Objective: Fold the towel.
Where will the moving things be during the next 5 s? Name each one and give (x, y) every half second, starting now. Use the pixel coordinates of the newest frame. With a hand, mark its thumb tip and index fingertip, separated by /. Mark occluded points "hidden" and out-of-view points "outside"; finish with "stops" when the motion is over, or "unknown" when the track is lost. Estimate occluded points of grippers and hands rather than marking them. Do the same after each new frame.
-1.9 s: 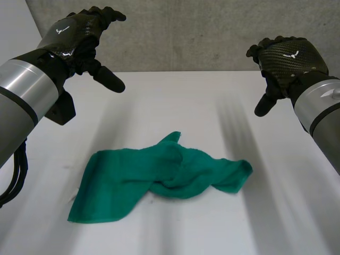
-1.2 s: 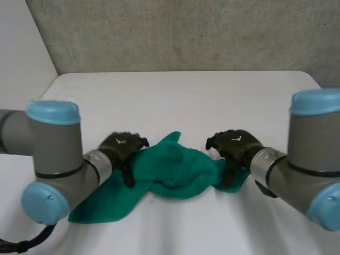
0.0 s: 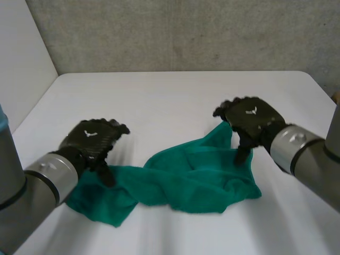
green towel: (169, 183) (163, 114) (158, 33) (178, 147) (170, 160) (170, 160) (175, 163) (181, 88) (190, 82) (184, 135) (185, 145)
left robot hand: (110, 184)/(128, 132) (90, 112)/(101, 80) (66, 36)/(71, 21) (106, 167)/(115, 148) (110, 173)/(130, 128) (125, 170)/(140, 145) (120, 159)/(131, 144) outside (100, 112)/(107, 96) (92, 130)/(98, 115) (77, 132)/(83, 119)
right robot hand: (239, 163)/(215, 115) (244, 88)/(228, 59) (260, 11)/(252, 2) (245, 152)/(234, 136) (248, 163)/(238, 148) (248, 164)/(238, 148) (257, 165)/(244, 150) (279, 71)/(268, 61) (261, 95)/(251, 81) (254, 158)/(250, 131) (290, 156)/(282, 133)

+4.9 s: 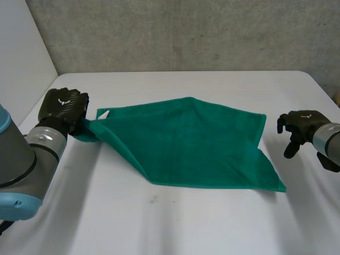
green towel: (186, 145) (184, 149) (181, 153) (181, 159) (182, 57) (183, 114) (186, 136) (189, 146) (192, 141) (196, 142) (207, 144)
left robot hand: (80, 132)/(85, 118) (68, 135)/(75, 121) (57, 138)/(65, 125) (55, 151)/(65, 137) (42, 13)/(48, 5) (82, 121)/(88, 110) (83, 130)/(89, 118) (90, 128)/(97, 115) (101, 112)/(106, 90) (100, 113)/(106, 73) (101, 132)/(107, 89)
right robot hand: (288, 155)/(280, 132) (298, 160)/(288, 140) (308, 165)/(296, 148) (308, 173)/(293, 158) (327, 15)/(321, 6) (273, 129)/(263, 113) (278, 143)/(268, 130) (277, 141)/(267, 130) (275, 125)/(264, 106) (289, 128)/(277, 99) (313, 140)/(303, 119)

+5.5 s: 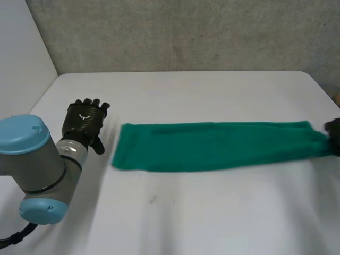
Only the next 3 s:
green towel: (217, 145) (208, 146) (199, 148) (190, 148) (179, 148) (170, 150) (170, 150)
left robot hand: (101, 152)/(107, 105) (123, 152)/(132, 106) (146, 152)/(156, 107) (151, 155)/(163, 110) (126, 159)/(136, 112) (125, 159)/(129, 113) (147, 170)/(149, 127)
right robot hand: (336, 152)/(329, 138) (301, 163)/(291, 143) (265, 175)/(253, 148) (241, 166)/(228, 140) (208, 146)/(194, 128) (169, 166)/(155, 139) (193, 163)/(186, 127)

